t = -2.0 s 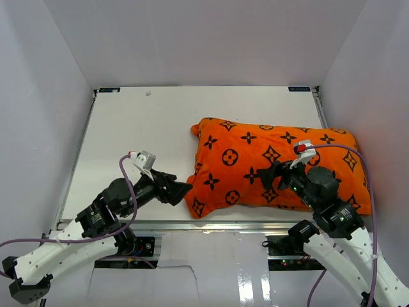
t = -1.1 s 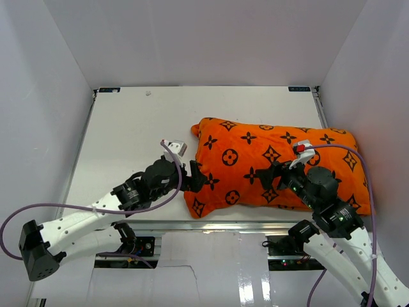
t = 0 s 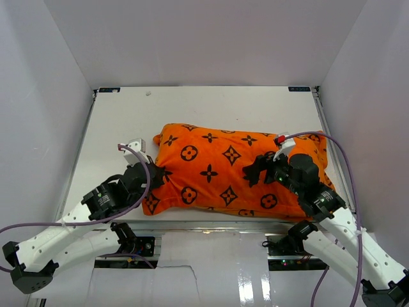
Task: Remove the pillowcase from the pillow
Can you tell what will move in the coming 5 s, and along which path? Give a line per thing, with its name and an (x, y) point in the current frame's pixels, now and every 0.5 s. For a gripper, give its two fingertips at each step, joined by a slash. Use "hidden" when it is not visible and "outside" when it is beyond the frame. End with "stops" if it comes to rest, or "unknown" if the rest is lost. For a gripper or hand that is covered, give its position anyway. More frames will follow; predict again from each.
orange patterned pillowcase: (238, 171) (211, 157) (205, 150) (206, 151) (212, 151) (223, 150) (227, 150) (216, 158) stops
robot's left gripper: (162, 169)/(162, 169) (154, 175)/(155, 174) (150, 156)/(170, 150) (157, 174)/(178, 171) (170, 173)/(170, 173) (176, 135)/(176, 135) (165, 120)/(183, 118) (199, 125)/(217, 136) (218, 165)/(234, 181) (216, 182)/(234, 198) (204, 185)/(206, 186)
robot's right gripper: (243, 168)/(261, 162) (211, 145)/(228, 140) (235, 127)/(254, 126) (280, 140)/(297, 150) (281, 149)/(285, 152) (307, 123)/(307, 123) (303, 123)/(303, 123) (296, 124)/(296, 124) stops

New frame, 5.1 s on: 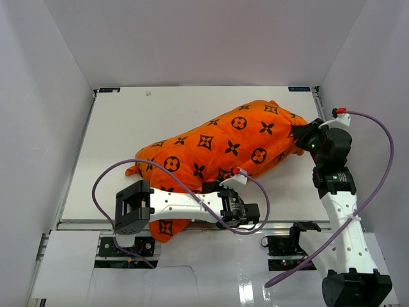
orange patterned pillowcase: (215, 159) (247, 169) (226, 150) (217, 145) (218, 141) (214, 142) (212, 142) (212, 142) (197, 142) (196, 142) (193, 143)
robot's left gripper: (204, 184)/(205, 185) (228, 140)/(228, 140) (182, 117)/(186, 117) (181, 100)/(203, 104) (165, 121)/(186, 120) (154, 117)/(175, 113) (209, 129)/(230, 135) (214, 137)/(214, 137) (199, 135)/(199, 135) (205, 130)/(223, 135) (232, 136)/(249, 143)
robot's right gripper: (294, 126)/(294, 127) (318, 108)/(319, 108) (269, 113)/(273, 115) (274, 100)/(291, 105) (259, 128)/(275, 131) (260, 132)/(277, 132) (273, 128)/(292, 130) (271, 127)/(290, 128) (263, 145)/(279, 147) (251, 152)/(251, 152) (252, 151)/(252, 151)

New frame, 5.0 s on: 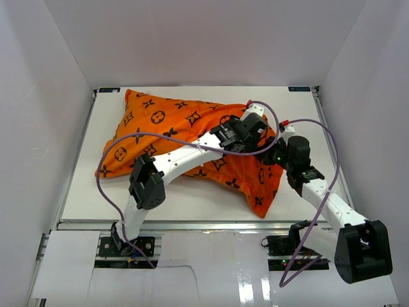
robot's left gripper: (232, 138)/(249, 145) (239, 138)/(240, 138) (221, 132)/(221, 132) (212, 139)/(212, 139) (216, 144)/(216, 144) (214, 144)/(214, 144) (210, 143)/(210, 143) (231, 112)/(245, 116) (247, 145)/(258, 149) (237, 147)/(252, 152) (240, 151)/(240, 151)
robot's right gripper: (252, 151)/(252, 151) (254, 148)/(254, 148) (261, 148)/(261, 148) (269, 148)/(269, 149) (234, 127)/(253, 129) (245, 142)/(257, 144) (255, 149)/(264, 152) (257, 152)/(257, 152) (258, 153)/(258, 153) (262, 155)/(262, 155) (264, 158)/(264, 158)

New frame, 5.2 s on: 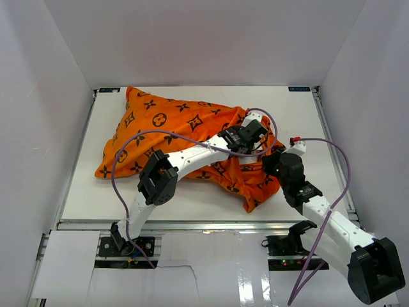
orange patterned pillowcase: (189, 143) (189, 140) (188, 136) (185, 138) (180, 142) (179, 142) (176, 137) (173, 132) (171, 130) stops
white pillow: (190, 140) (190, 136) (189, 133) (186, 133) (181, 137) (179, 136) (179, 131) (177, 127) (175, 125) stops
robot's left gripper: (241, 149)/(241, 149) (248, 137)/(248, 137) (242, 119)/(242, 119) (233, 125)/(233, 125) (229, 134)/(229, 134) (228, 134)/(228, 134) (222, 123)/(222, 123) (229, 106)/(229, 106) (228, 102)/(228, 102) (229, 100)/(229, 100) (228, 95)/(228, 95)
robot's right gripper: (264, 157)/(264, 157) (261, 155)/(261, 155) (260, 152)/(260, 152) (254, 153)/(255, 153) (250, 131)/(261, 130) (246, 128)/(253, 128) (245, 129)/(246, 129) (242, 119)/(256, 119) (239, 143)/(254, 136) (228, 160)/(235, 156) (227, 166)/(227, 166)

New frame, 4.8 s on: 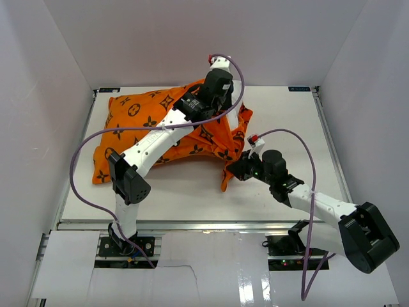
orange patterned pillowcase: (171, 129) (172, 129) (171, 127) (163, 125) (158, 124) (155, 124) (157, 125) (155, 127) (153, 129) (151, 129) (155, 131)
white pillow: (174, 124) (176, 122) (176, 121) (170, 119) (166, 119) (164, 119) (167, 121) (166, 123) (164, 125) (165, 126) (172, 127)
robot's left gripper: (229, 98)/(229, 98) (232, 93)/(232, 93) (230, 88)/(230, 88) (220, 82)/(220, 82) (216, 82)/(216, 82) (213, 81)/(213, 81) (215, 95)/(215, 95) (218, 104)/(218, 104) (219, 109)/(219, 109) (190, 107)/(209, 107) (190, 134)/(204, 134)
robot's right gripper: (227, 166)/(227, 166) (223, 169)/(223, 169) (208, 172)/(208, 172) (190, 173)/(190, 173) (178, 174)/(178, 174) (171, 177)/(171, 177) (187, 188)/(203, 179) (215, 156)/(232, 151) (205, 141)/(221, 135) (217, 137)/(218, 136) (219, 137)/(219, 137)

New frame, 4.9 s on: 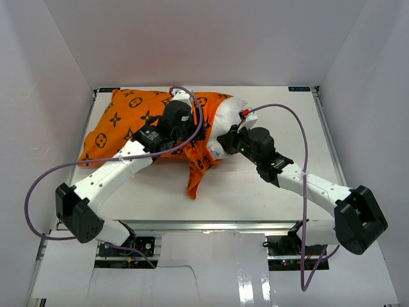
orange patterned pillowcase: (153, 130) (164, 135) (176, 138) (177, 141) (175, 140) (173, 141) (177, 148) (179, 158) (184, 157) (186, 148) (189, 139)
white pillow: (169, 127) (192, 130) (203, 133) (204, 136) (203, 137) (204, 136) (213, 136) (215, 142) (216, 144) (217, 139) (219, 134)
robot's left gripper: (187, 129)/(205, 130) (186, 127)/(186, 127) (175, 124)/(185, 122) (192, 86)/(208, 86) (227, 113)/(239, 115) (206, 104)/(206, 104) (183, 107)/(187, 107) (158, 130)/(178, 128) (148, 160)/(167, 158) (153, 147)/(153, 147) (136, 110)/(136, 110)
robot's right gripper: (218, 137)/(219, 137) (246, 141)/(247, 141) (264, 141)/(265, 141) (257, 149)/(257, 149) (255, 151)/(256, 150) (262, 148)/(263, 147) (273, 145)/(274, 145) (276, 147)/(277, 148) (277, 148)/(278, 148) (279, 143)/(280, 143) (279, 147)/(279, 148)

